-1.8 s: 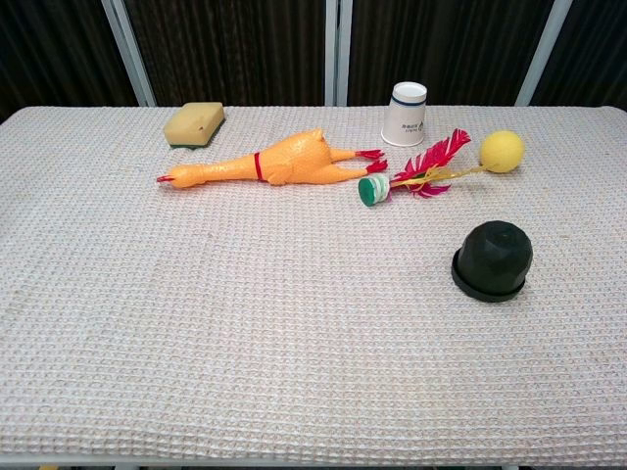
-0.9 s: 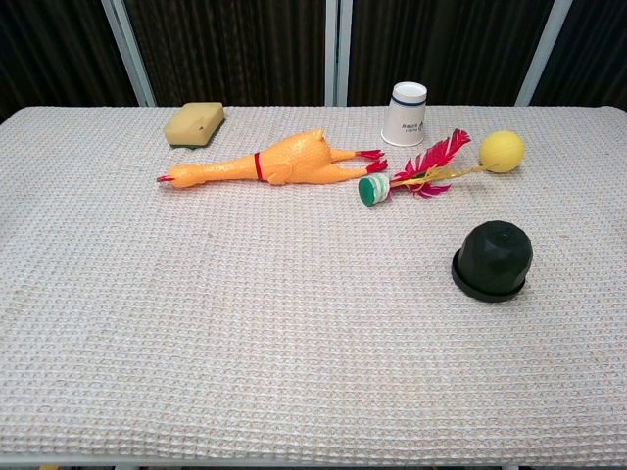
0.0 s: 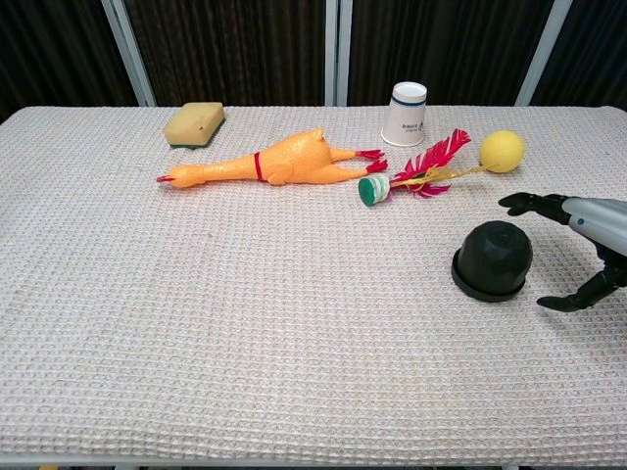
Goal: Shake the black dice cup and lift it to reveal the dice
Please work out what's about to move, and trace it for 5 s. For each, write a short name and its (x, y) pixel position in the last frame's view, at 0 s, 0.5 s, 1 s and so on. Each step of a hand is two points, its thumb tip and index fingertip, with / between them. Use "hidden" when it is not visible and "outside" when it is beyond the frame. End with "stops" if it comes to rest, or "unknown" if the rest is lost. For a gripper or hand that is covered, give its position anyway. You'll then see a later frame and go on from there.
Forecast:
black dice cup: (495, 258) (495, 258) (493, 256) (494, 257) (508, 225) (569, 45) (589, 134) (576, 167) (571, 115) (591, 63) (583, 128)
round black dice tray: (488, 273) (488, 273) (487, 273) (488, 272) (499, 241) (560, 51) (580, 144) (564, 182) (559, 132) (582, 80) (575, 145)
silver and black robot hand: (539, 302)/(501, 203) (510, 303)/(473, 206) (497, 305)/(460, 208) (497, 304)/(463, 204) (509, 273)/(476, 176) (566, 79)/(535, 34) (591, 176)/(557, 108) (577, 216)/(540, 137) (571, 170)/(532, 87) (595, 120)/(557, 35) (595, 179)/(551, 104)

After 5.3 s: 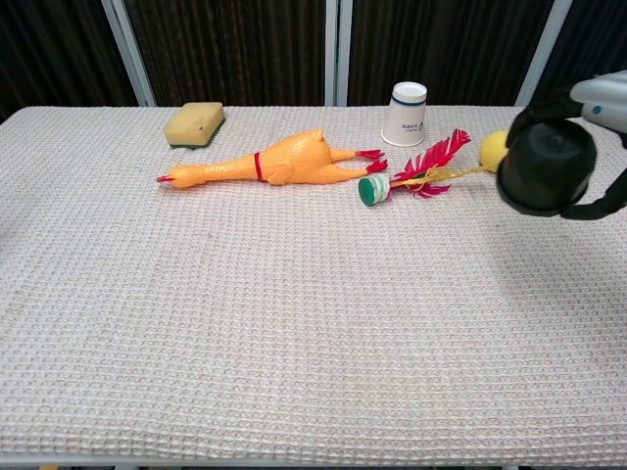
black dice cup: (549, 164) (526, 167) (579, 135) (589, 135) (585, 162) (553, 203) (518, 241) (518, 245) (518, 247) (518, 245) (526, 221)
round black dice tray: (542, 179) (516, 183) (568, 151) (578, 153) (573, 179) (543, 219) (511, 256) (512, 261) stops
silver and black robot hand: (562, 213)/(507, 145) (538, 215)/(487, 146) (584, 182)/(548, 114) (594, 183)/(561, 114) (587, 208)/(551, 144) (559, 247)/(520, 184) (527, 281)/(488, 221) (538, 296)/(485, 199) (535, 281)/(485, 186) (529, 271)/(484, 189) (534, 244)/(497, 170)

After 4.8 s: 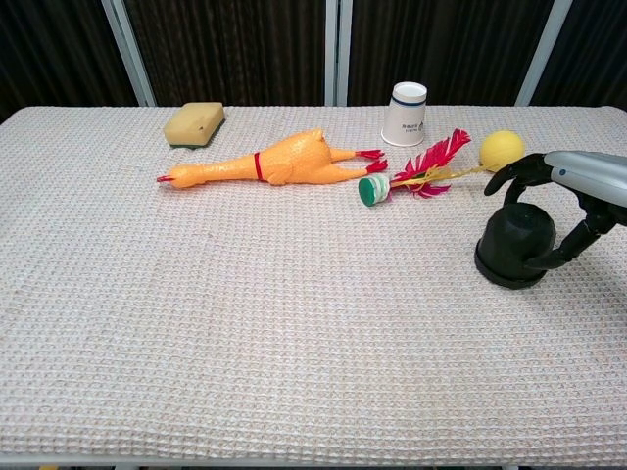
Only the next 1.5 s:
black dice cup: (517, 242) (548, 201) (602, 213) (594, 239)
silver and black robot hand: (526, 264)/(486, 193) (557, 225)/(524, 149) (619, 225)/(590, 150) (625, 217)/(593, 129)

